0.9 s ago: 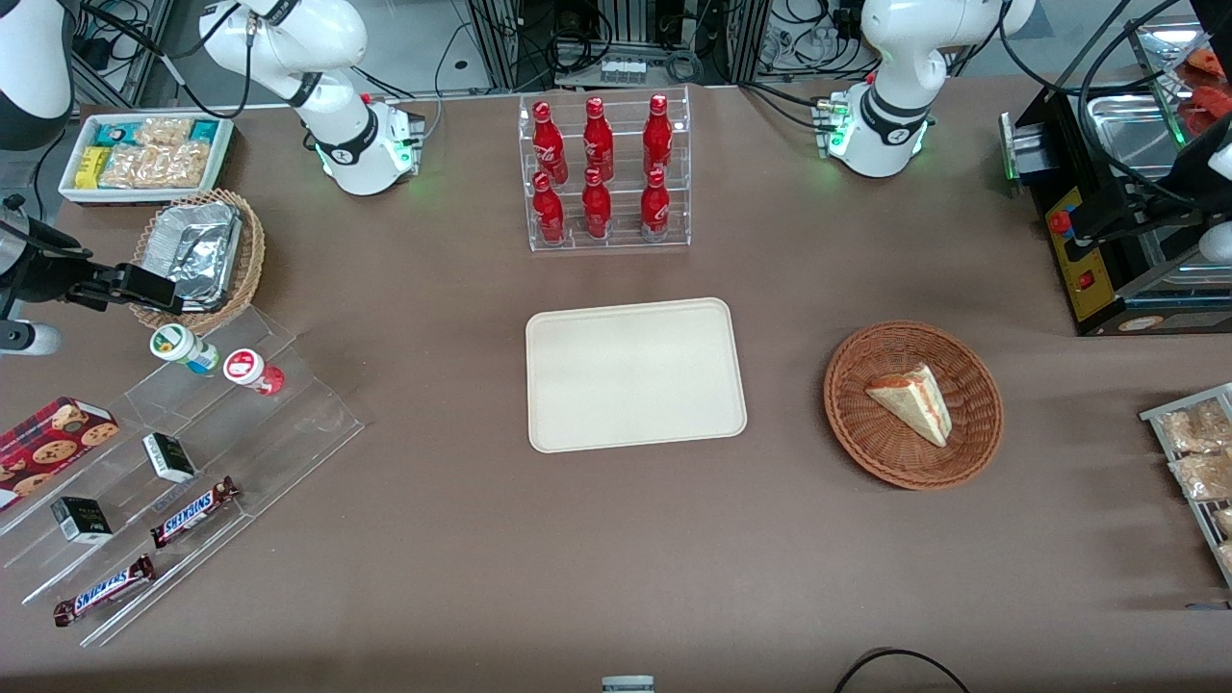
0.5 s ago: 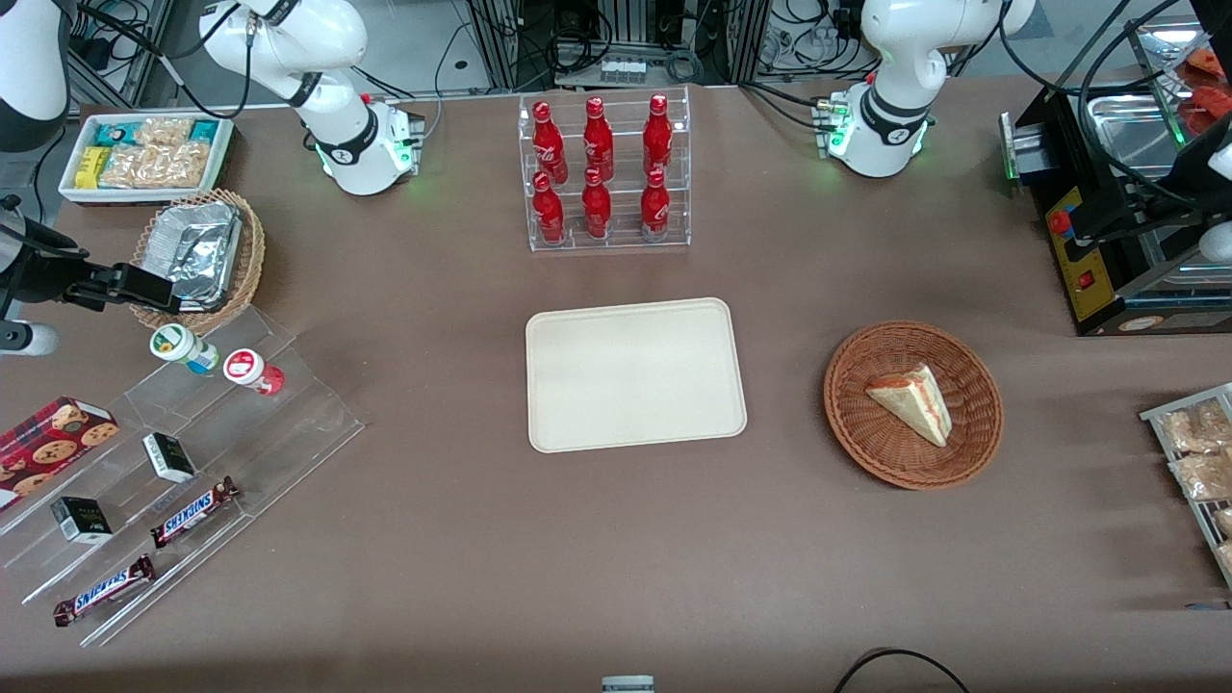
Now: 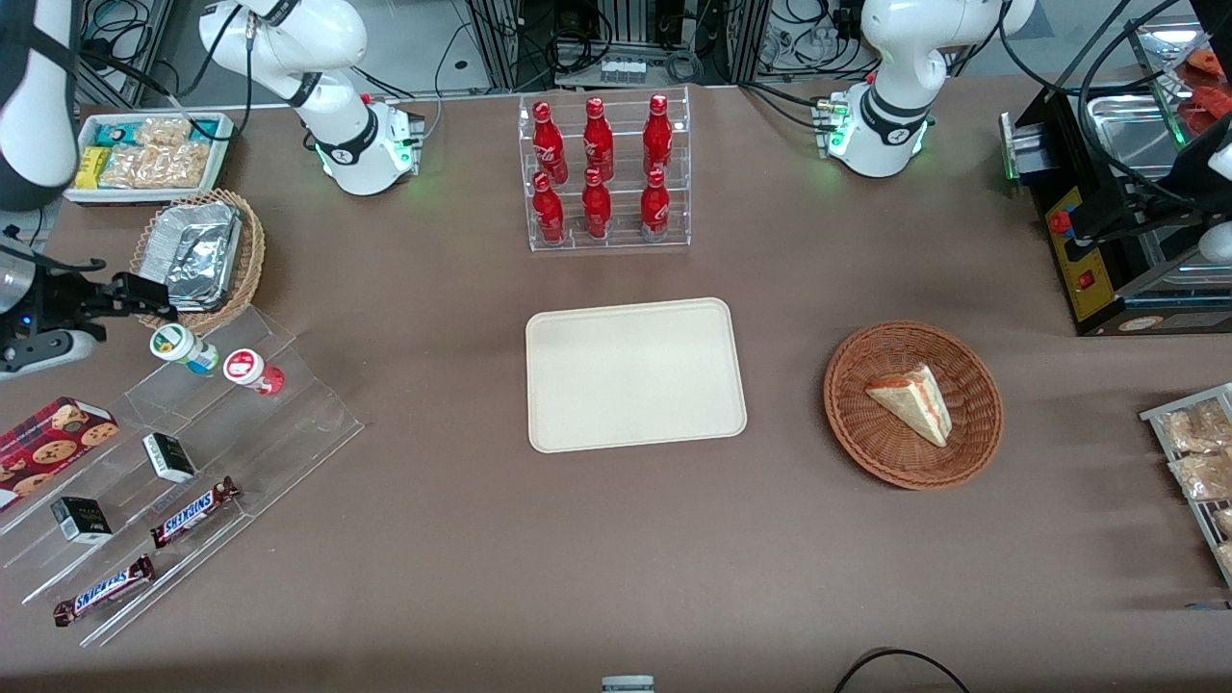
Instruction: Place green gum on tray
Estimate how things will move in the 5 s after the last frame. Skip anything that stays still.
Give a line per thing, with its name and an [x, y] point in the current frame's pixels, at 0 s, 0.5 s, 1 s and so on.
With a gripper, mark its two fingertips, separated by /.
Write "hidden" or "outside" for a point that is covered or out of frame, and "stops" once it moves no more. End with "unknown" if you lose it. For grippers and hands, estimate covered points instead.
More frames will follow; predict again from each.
green gum canister: [183, 348] [183, 348] [183, 348] [183, 348] [183, 348] [183, 348] [190, 347] [235, 339] [279, 331] [366, 333] [529, 363]
gripper: [109, 335]/[174, 316] [120, 352]/[178, 319] [134, 353]/[189, 320] [139, 354]/[193, 321] [146, 356]/[198, 323] [148, 356]/[200, 324] [164, 353]/[196, 333] [137, 345]/[170, 323] [174, 332]/[211, 309] [340, 322]/[379, 307] [502, 351]/[540, 346]

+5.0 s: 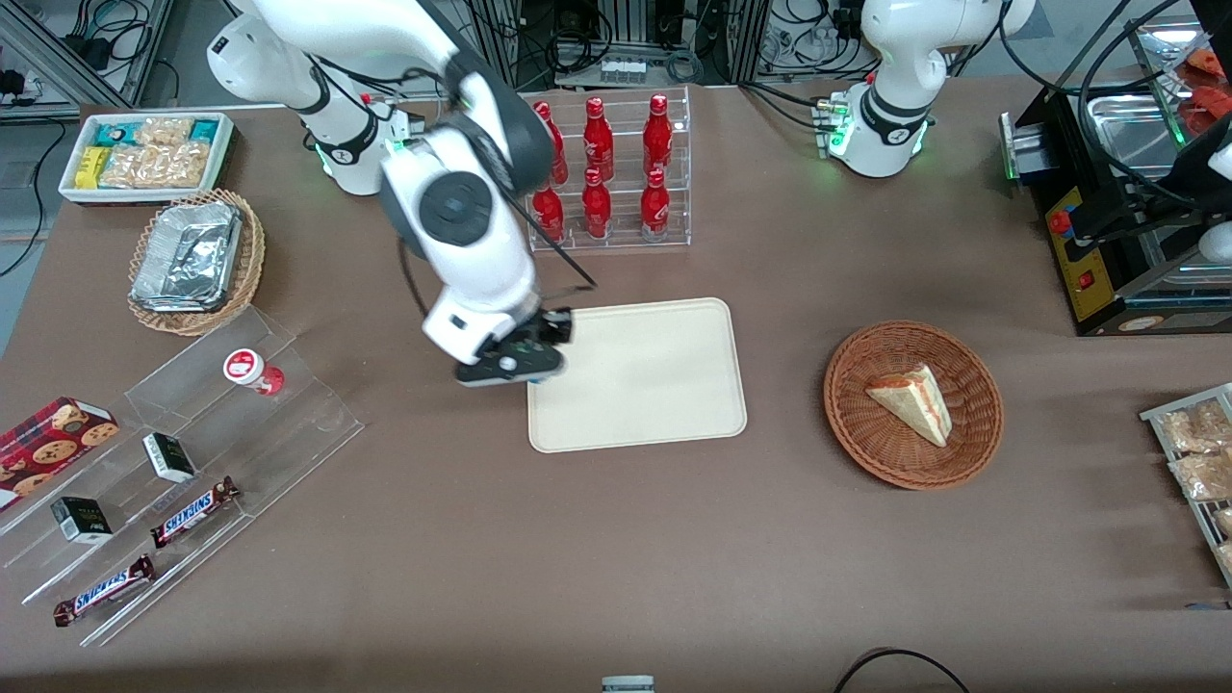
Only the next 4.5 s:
green gum canister: [541, 366] [599, 383] [621, 389] [628, 380] stops
gripper: [512, 354]/[549, 349] [587, 373]/[621, 372] [607, 380]/[639, 379] [614, 370]/[645, 372] [612, 366]/[651, 368] [571, 358]/[624, 362] [432, 342]/[491, 341] [290, 309]/[352, 307] [218, 307]/[281, 304] [173, 308]/[240, 307]

